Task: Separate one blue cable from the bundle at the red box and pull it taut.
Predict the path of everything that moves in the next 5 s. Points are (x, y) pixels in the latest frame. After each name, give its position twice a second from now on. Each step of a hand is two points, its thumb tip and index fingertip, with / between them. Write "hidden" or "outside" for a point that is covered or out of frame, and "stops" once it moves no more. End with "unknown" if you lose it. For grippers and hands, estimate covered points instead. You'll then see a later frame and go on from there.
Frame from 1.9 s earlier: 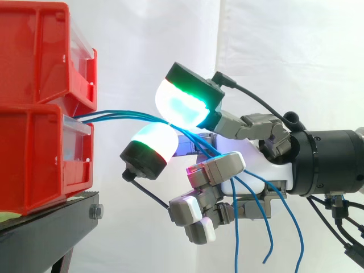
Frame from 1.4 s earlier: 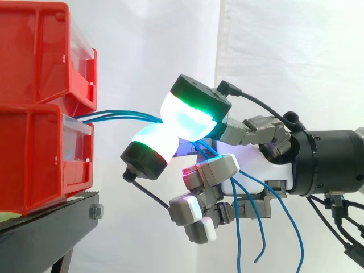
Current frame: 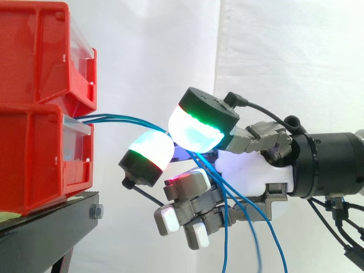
blue cable with white marker: (185, 148) (184, 148) (183, 147) (182, 149) (180, 152) (181, 153) (182, 153) (183, 150) (184, 146) (189, 143) (196, 140)
blue cable: (201, 160) (200, 160) (199, 159) (199, 162) (196, 165) (197, 167) (196, 168) (198, 164) (201, 160) (206, 155) (212, 150)
blue cable: (194, 159) (192, 158) (191, 158) (189, 160) (185, 162) (185, 162) (187, 164) (189, 161) (191, 158) (196, 153) (201, 147)
five-fingered robot hand: (183, 146)/(162, 133) (175, 138)/(160, 132) (166, 131)/(159, 132) (170, 136)/(161, 136) (181, 143)/(166, 146) (172, 133)/(164, 150) (172, 147)/(166, 146) (169, 139)/(163, 139) (166, 132)/(160, 132) (172, 136)/(163, 128) (180, 143)/(167, 125)

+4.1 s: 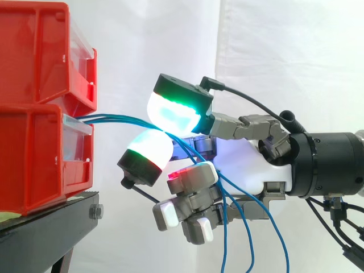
blue cable with white marker: (184, 146) (191, 142) (197, 139) (197, 136) (195, 134) (194, 137) (195, 139) (196, 138) (192, 138) (191, 143) (191, 144)
blue cable: (202, 159) (207, 154) (213, 149) (213, 147) (211, 146) (209, 147) (208, 147) (213, 148) (210, 150) (207, 155) (206, 156)
blue cable: (192, 158) (197, 152) (203, 146) (202, 146) (201, 147) (199, 149) (199, 149) (202, 147) (201, 149) (198, 154) (196, 154)
five-fingered robot hand: (165, 130)/(160, 131) (173, 137)/(164, 128) (181, 144)/(168, 125) (177, 131)/(167, 122) (169, 113)/(164, 121) (170, 122)/(167, 123) (174, 128)/(170, 125) (177, 126)/(169, 123) (165, 120)/(168, 125) (173, 134)/(169, 130) (176, 136)/(169, 131)

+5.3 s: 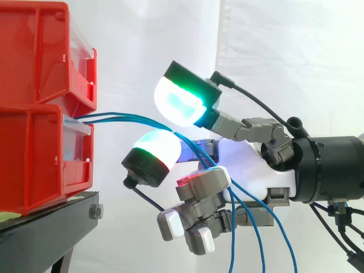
blue cable with white marker: (190, 143) (191, 144) (189, 144) (189, 147) (183, 150) (190, 147) (189, 147) (190, 148) (192, 148) (193, 146) (191, 148)
blue cable: (205, 155) (208, 157) (207, 157) (208, 159) (197, 161) (205, 157) (205, 159) (206, 160) (209, 160) (212, 159) (205, 159)
blue cable: (196, 153) (197, 155) (196, 154) (193, 158) (190, 160) (196, 155) stops
five-fingered robot hand: (168, 118)/(167, 131) (166, 128)/(167, 133) (168, 128)/(167, 133) (173, 130)/(165, 135) (172, 140)/(163, 137) (176, 136)/(168, 135) (169, 126)/(168, 136) (167, 134)/(168, 137) (168, 133)/(170, 137) (172, 132)/(170, 136) (175, 137)/(170, 137)

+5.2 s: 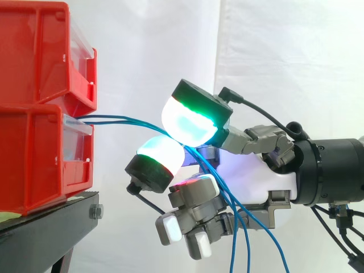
blue cable with white marker: (189, 150) (188, 150) (192, 147) (186, 147) (189, 147) (191, 147) (194, 149) (196, 148) (199, 148) (200, 146) (199, 145)
blue cable: (202, 159) (201, 161) (206, 160) (198, 157) (202, 158) (203, 157) (206, 159) (211, 159) (216, 159) (215, 155) (212, 154)
blue cable: (193, 156) (192, 156) (194, 156) (191, 154) (192, 154) (194, 154) (197, 155) (200, 154) stops
five-fingered robot hand: (177, 139)/(171, 137) (185, 145)/(167, 137) (175, 134)/(161, 131) (174, 136)/(162, 130) (173, 134)/(163, 132) (172, 133)/(165, 133) (175, 135)/(171, 136) (180, 137)/(174, 136) (184, 138)/(176, 136) (195, 151)/(177, 136) (193, 150)/(177, 135)

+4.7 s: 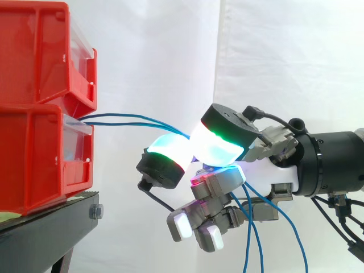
blue cable with white marker: (200, 144) (198, 145) (196, 146) (198, 144) (199, 147) (202, 146) (203, 145) (206, 141) (209, 137) stops
blue cable: (213, 153) (212, 154) (209, 155) (206, 151) (209, 155) (215, 156) (215, 154) (209, 153) (202, 152) stops
five-fingered robot hand: (201, 159)/(178, 135) (188, 143)/(177, 135) (183, 137)/(176, 136) (195, 149)/(178, 135) (185, 125)/(176, 137) (181, 135)/(179, 137) (184, 133)/(181, 134) (187, 133)/(180, 129) (191, 134)/(180, 124) (190, 130)/(178, 121) (183, 122)/(173, 121)

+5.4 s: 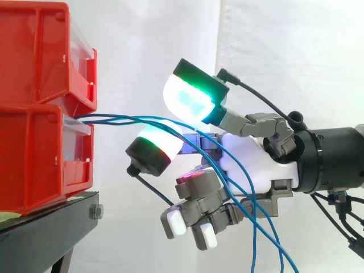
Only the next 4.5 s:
blue cable with white marker: (208, 136) (204, 138) (200, 139) (199, 138) (201, 140) (203, 141) stops
blue cable: (203, 154) (203, 153) (201, 154) (187, 163) (191, 159) (193, 157) (183, 163) (183, 163) (185, 162) (186, 163)
blue cable: (204, 156) (204, 155) (202, 155) (179, 161) (190, 156) (197, 154) (184, 162) stops
five-fingered robot hand: (177, 116)/(170, 122) (176, 120)/(170, 121) (175, 123)/(171, 121) (175, 123)/(171, 120) (178, 126)/(173, 122) stops

